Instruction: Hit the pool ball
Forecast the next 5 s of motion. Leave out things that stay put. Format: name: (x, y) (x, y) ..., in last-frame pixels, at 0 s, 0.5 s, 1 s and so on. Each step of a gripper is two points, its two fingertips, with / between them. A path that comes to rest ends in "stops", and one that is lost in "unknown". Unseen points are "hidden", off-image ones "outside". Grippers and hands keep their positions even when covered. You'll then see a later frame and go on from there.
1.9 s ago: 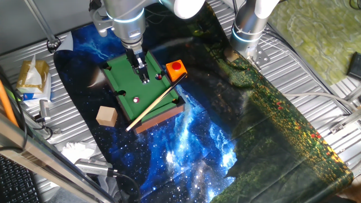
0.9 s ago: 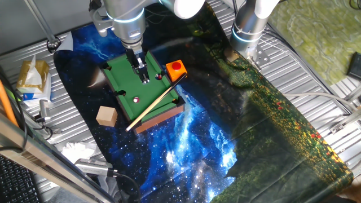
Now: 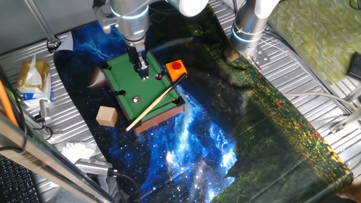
gripper: (143, 80)/(136, 69) (140, 76)/(139, 75) (139, 76)/(139, 76) (139, 76)/(139, 76) (139, 76)/(139, 76) (140, 75)/(140, 75) (141, 83)/(141, 83) (142, 89)/(142, 89) (142, 92)/(142, 92) stops

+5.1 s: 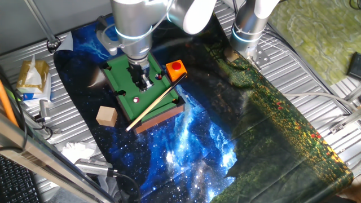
wooden cue stick: (157, 101) (157, 101) (157, 101) (157, 101) (157, 101) (157, 101) (157, 101) (157, 102) (154, 99) (147, 92) (146, 83)
gripper: (142, 92)/(142, 92) (142, 92)/(142, 92) (146, 94)/(146, 94) (151, 104)/(151, 104) (157, 104)/(152, 101) (162, 108)/(151, 100) (162, 108)/(151, 100) (160, 107)/(153, 102) (156, 105)/(154, 103) (150, 96)/(147, 94) (147, 84)/(144, 83)

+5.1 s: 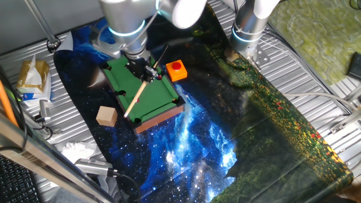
wooden cue stick: (146, 81) (147, 75) (149, 72) (148, 72) (148, 72) (149, 72) (149, 72) (149, 71) (149, 71) (147, 67) (145, 62)
gripper: (147, 83)/(144, 82) (148, 77)/(145, 76) (150, 74)/(147, 73) (149, 74)/(147, 73) (149, 75)/(146, 74) (149, 75)/(147, 73) (149, 75)/(147, 73) (149, 75)/(147, 73) (149, 74)/(146, 73) (148, 69)/(145, 68) (146, 65)/(144, 64)

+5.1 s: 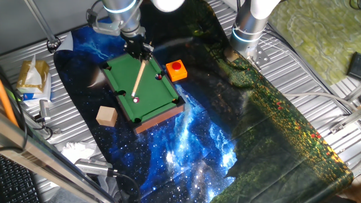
wooden cue stick: (144, 61) (141, 60) (142, 61) (146, 63) (143, 62) (140, 61) (141, 62) (142, 64) (146, 76) stops
gripper: (145, 64)/(143, 63) (142, 63)/(139, 62) (143, 64)/(140, 64) (146, 66)/(143, 66) (145, 63)/(142, 62) (142, 63)/(139, 62) (142, 62)/(139, 61) (142, 67)/(140, 65) (146, 78)/(144, 77) stops

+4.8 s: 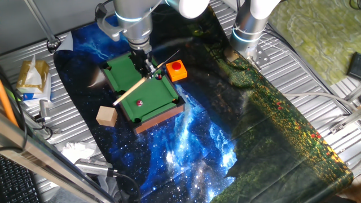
wooden cue stick: (146, 78) (146, 78) (146, 78) (146, 78) (146, 78) (146, 78) (150, 85) (155, 94) (159, 102) (161, 104) (161, 105)
gripper: (147, 80)/(144, 78) (147, 80)/(145, 78) (147, 80)/(144, 78) (147, 80)/(144, 79) (147, 80)/(144, 79) (147, 80)/(145, 79) (152, 89)/(150, 88) (158, 100)/(155, 98) (162, 105)/(159, 104) stops

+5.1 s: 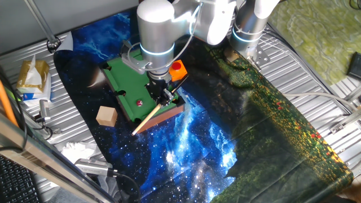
gripper: (162, 107)/(159, 106) (161, 105)/(159, 104) (162, 105)/(159, 103) (162, 105)/(159, 103) (162, 106)/(159, 104) (165, 107)/(156, 101) (166, 107)/(155, 100) (165, 102)/(153, 96) (166, 98)/(154, 91) (164, 95)/(159, 91) (161, 93)/(161, 93)

